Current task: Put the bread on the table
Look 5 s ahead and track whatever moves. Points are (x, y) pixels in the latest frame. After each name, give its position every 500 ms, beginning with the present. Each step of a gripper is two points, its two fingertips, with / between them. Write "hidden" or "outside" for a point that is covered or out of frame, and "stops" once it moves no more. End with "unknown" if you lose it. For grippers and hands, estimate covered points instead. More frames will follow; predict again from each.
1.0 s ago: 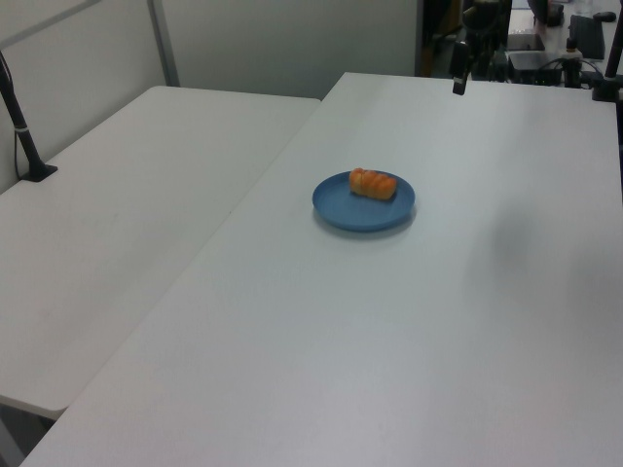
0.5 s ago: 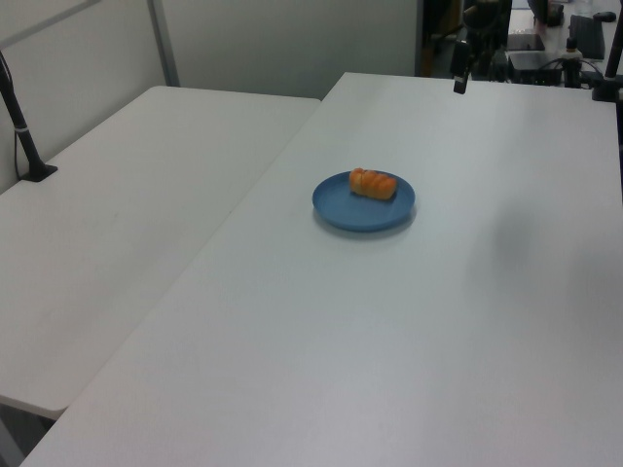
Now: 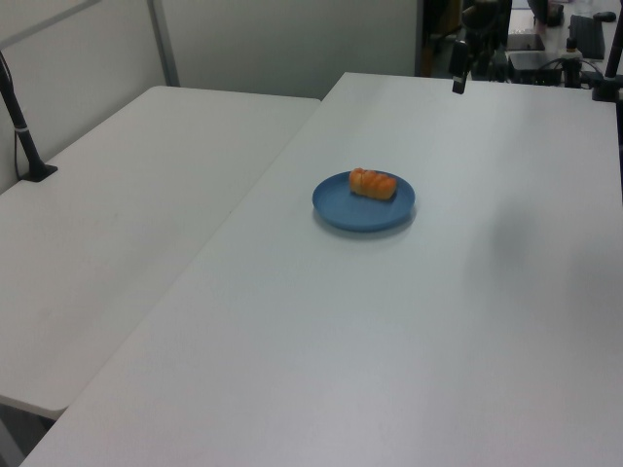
orange bread roll: (373, 184) (373, 184) (373, 184) (373, 184) (372, 185) (371, 177) (375, 118) (419, 88) (479, 96) (495, 157) (497, 195)
gripper: (480, 75)/(458, 92) (433, 91)/(410, 107) (396, 132)/(374, 149) (387, 161)/(366, 178) (381, 179)/(367, 193) (374, 183)/(371, 186) (375, 120)/(372, 121) (424, 84)/(421, 86) (483, 97)/(482, 100) (500, 160)/(500, 163) (498, 200)/(498, 203)

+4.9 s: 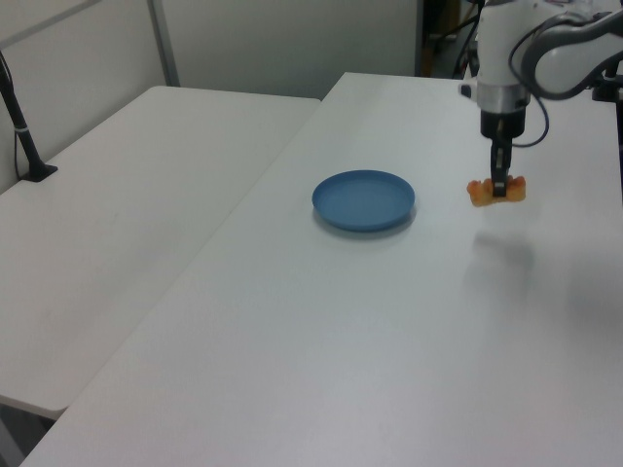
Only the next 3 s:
orange bread roll: (496, 191) (499, 216) (505, 216) (509, 216) (513, 221) stops
gripper: (499, 192)/(499, 195) (500, 219)/(499, 223) (505, 216)/(501, 240) (512, 215)/(504, 242) (512, 215)/(502, 242) (481, 152)/(466, 175) (467, 83)/(447, 102)

